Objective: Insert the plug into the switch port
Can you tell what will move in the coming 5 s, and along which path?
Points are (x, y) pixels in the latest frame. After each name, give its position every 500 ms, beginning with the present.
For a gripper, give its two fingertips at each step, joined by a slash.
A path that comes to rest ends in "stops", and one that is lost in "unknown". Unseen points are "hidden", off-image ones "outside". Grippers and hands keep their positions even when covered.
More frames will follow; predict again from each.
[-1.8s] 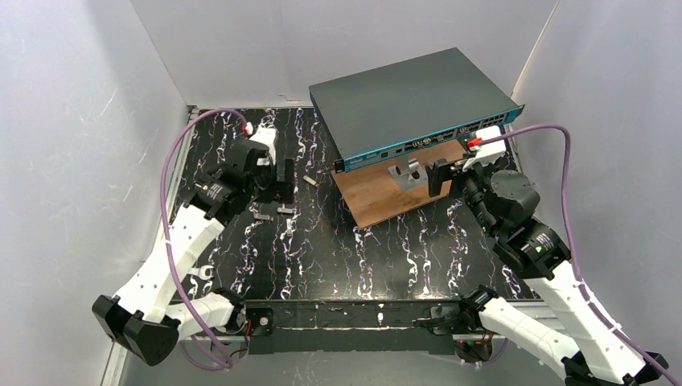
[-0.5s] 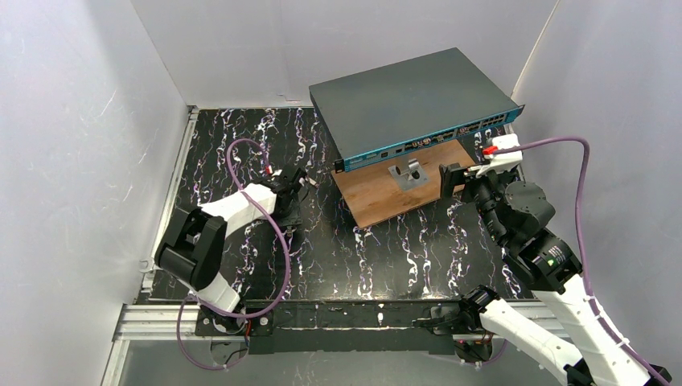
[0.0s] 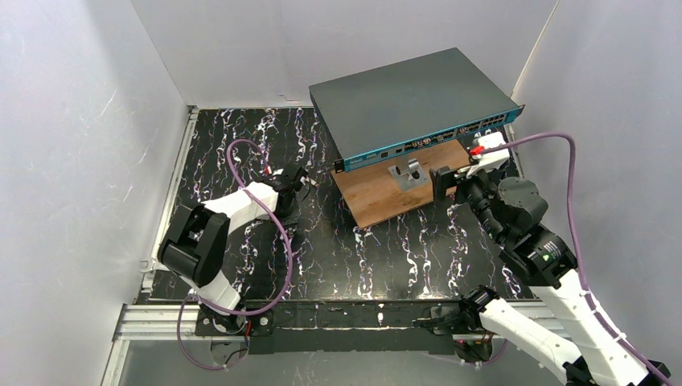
small silver plug module: hidden hidden hidden (279, 215) hidden hidden hidden hidden hidden (429, 167) (422, 166)
left gripper: (293, 214)/(289, 222) (286, 204)/(281, 209) (276, 207)/(272, 212) (279, 212)/(276, 217) (285, 214)/(282, 220) (286, 215)/(283, 221) (289, 196)/(268, 226) (270, 151)/(287, 192) (291, 144)/(307, 183) (310, 143)/(326, 177) (328, 148)/(338, 172)
right gripper: (432, 171)/(437, 202) (393, 175)/(411, 204) (335, 213)/(355, 229) (293, 233)/(311, 259) (281, 226)/(288, 246) (283, 224)/(288, 236) (300, 230)/(303, 238) (351, 211)/(355, 219) (406, 189)/(409, 196) (424, 175)/(423, 181) (424, 167)/(421, 173)

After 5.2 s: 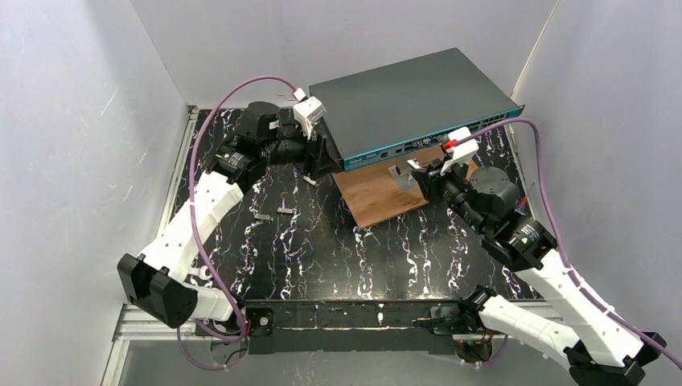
small silver plug module: (415, 165) (409, 161) (411, 159) (413, 158) (415, 155) stops
right gripper: (418, 166)/(413, 172) (414, 163)/(409, 168) (415, 161)/(410, 165) (416, 160)/(412, 165) (418, 157)/(412, 162) stops

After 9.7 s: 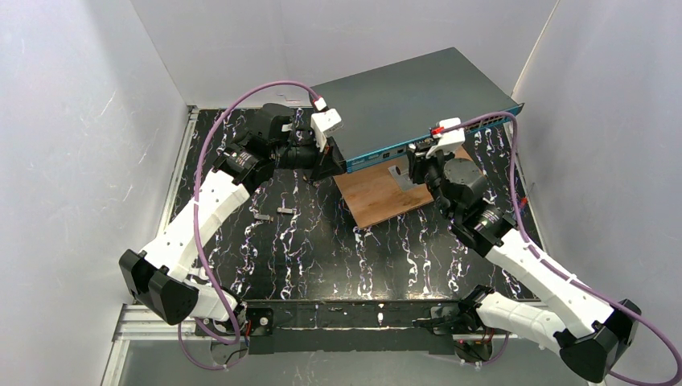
left gripper: (345, 163)/(346, 171) (345, 163)/(346, 171) (345, 163)/(346, 171) (345, 163)/(346, 171) (345, 163)/(346, 171) (345, 163)/(346, 171) (345, 162)/(345, 173) (343, 159)/(343, 177) (324, 148)/(333, 179) (282, 157)/(287, 195) (270, 173)/(264, 205)
right gripper: (415, 150)/(408, 152) (422, 151)/(411, 155) (423, 152)/(416, 156) (420, 151)/(415, 154) (416, 148)/(411, 151) (415, 147)/(409, 150) (415, 147)/(409, 150) (415, 148)/(410, 151) (421, 155)/(414, 181) (418, 164)/(423, 194) (422, 166)/(428, 197)

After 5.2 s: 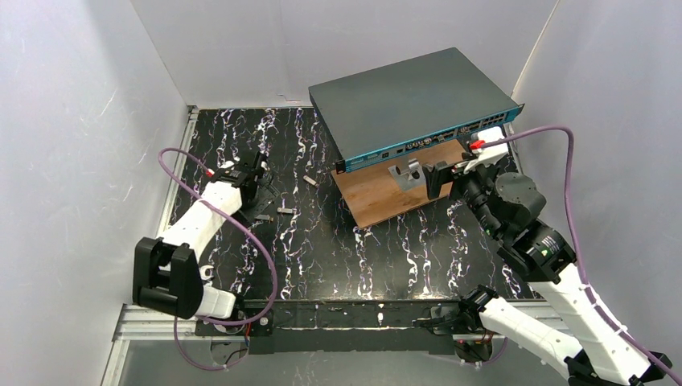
left gripper: (265, 181)/(254, 210) (272, 202)/(261, 223) (271, 212)/(262, 229) (269, 216)/(262, 226) (264, 216)/(258, 222) (257, 209)/(251, 215) (269, 201)/(265, 206) (284, 206)/(281, 211) (303, 221)/(300, 227) (323, 237)/(318, 242) (323, 244)/(319, 249)
right gripper: (424, 166)/(430, 198) (428, 169)/(434, 201) (428, 170)/(435, 202) (427, 170)/(433, 202) (425, 170)/(432, 202) (421, 172)/(429, 203) (406, 176)/(423, 205) (385, 189)/(403, 216) (359, 210)/(372, 234) (333, 232)/(341, 252) (325, 235)/(335, 255)

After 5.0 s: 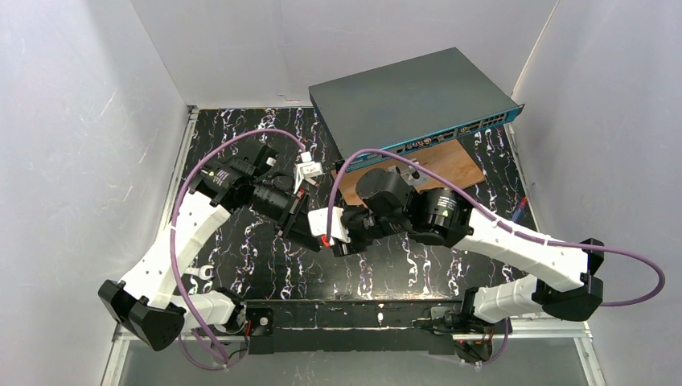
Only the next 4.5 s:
left gripper: (323, 244)/(319, 250) (323, 247)/(319, 253) (321, 221)/(318, 243) (301, 208)/(315, 237) (319, 209)/(322, 240) (327, 213)/(327, 238) (331, 220)/(329, 233) (331, 224)/(331, 231) (334, 222)/(334, 229) (335, 219)/(335, 226)
right gripper: (324, 236)/(335, 255) (323, 242)/(329, 251) (329, 238)/(335, 245) (346, 228)/(345, 237) (351, 228)/(349, 238) (348, 229)/(345, 239) (346, 230)/(342, 240) (348, 228)/(343, 240) (353, 223)/(346, 238) (359, 217)/(350, 237)

